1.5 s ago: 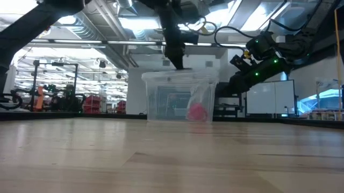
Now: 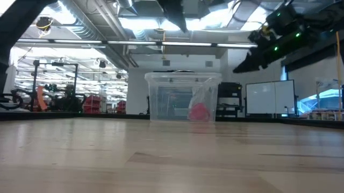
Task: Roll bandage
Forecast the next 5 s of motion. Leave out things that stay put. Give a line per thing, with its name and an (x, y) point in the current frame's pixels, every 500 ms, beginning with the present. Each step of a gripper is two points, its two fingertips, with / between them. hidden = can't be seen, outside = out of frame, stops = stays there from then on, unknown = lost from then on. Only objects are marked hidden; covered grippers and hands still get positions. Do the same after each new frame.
robot's left gripper: (184, 36)/(185, 36) (174, 0)/outside outside outside outside (115, 14)/(114, 14) (107, 37)/(107, 37) (101, 47)/(101, 47) (100, 50)/(100, 50) (98, 52)/(98, 52) (94, 49)/(94, 49)
robot's right gripper: (233, 72)/(235, 72) (241, 47)/(241, 51) (242, 42)/(241, 46) (252, 9)/(252, 10) (248, 25)/(248, 26) (258, 40)/(258, 41) (262, 49)/(261, 50) (262, 63)/(262, 63) (266, 55)/(265, 56) (269, 53)/(268, 53) (269, 53)/(268, 53)

